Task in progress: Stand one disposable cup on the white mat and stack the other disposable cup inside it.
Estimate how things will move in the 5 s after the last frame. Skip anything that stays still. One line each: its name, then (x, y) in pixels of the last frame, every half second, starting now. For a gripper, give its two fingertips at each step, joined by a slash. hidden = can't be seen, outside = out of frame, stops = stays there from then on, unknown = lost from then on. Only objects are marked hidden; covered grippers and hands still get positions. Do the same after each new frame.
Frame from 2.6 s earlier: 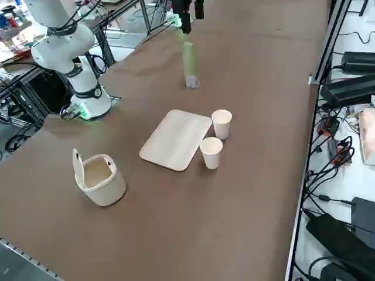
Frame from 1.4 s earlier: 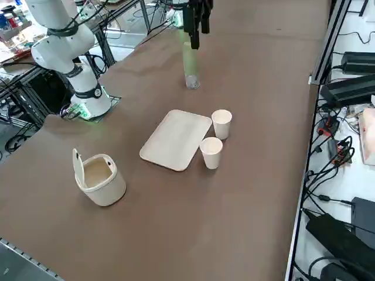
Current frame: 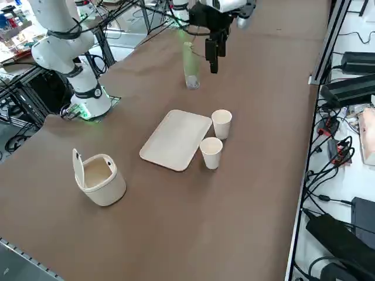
white paper cup: (221, 124) (221, 124) (221, 124) (221, 124) (221, 124) (220, 120) (203, 112) (191, 114) (182, 120) (176, 124) (176, 124)
gripper: (214, 73)/(223, 57) (225, 95)/(230, 81) (227, 109)/(230, 97) (222, 117)/(225, 106) (222, 116)/(223, 113) (223, 112)/(223, 112) (207, 101)/(207, 101) (186, 109)/(186, 109) (178, 113)/(178, 113) (176, 117)/(180, 114) (178, 116)/(188, 106)

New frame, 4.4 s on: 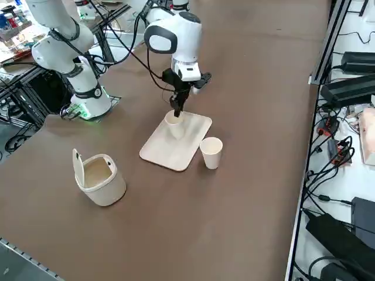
white paper cup: (212, 152) (212, 152) (212, 152) (212, 152) (212, 152) (212, 152) (208, 142) (203, 129) (198, 115) (190, 110) (181, 107)
gripper: (177, 116)/(179, 114) (176, 118)/(185, 109) (189, 108)/(199, 97) (204, 126)/(213, 111) (212, 144)/(219, 129) (215, 145)/(220, 136) (217, 143)/(217, 142) (218, 137)/(218, 137) (203, 108)/(203, 108) (193, 90)/(194, 90) (180, 92)/(180, 92)

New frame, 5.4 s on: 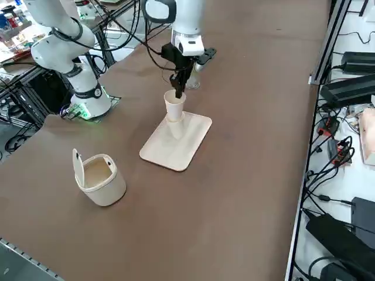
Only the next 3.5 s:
white paper cup: (175, 105) (175, 112) (176, 119) stops
gripper: (179, 96)/(180, 96) (179, 97)/(179, 96) (175, 100)/(183, 92) (182, 90)/(194, 78) (188, 59)/(202, 47) (187, 50)/(202, 36) (185, 49)/(200, 36) (181, 45)/(196, 32)

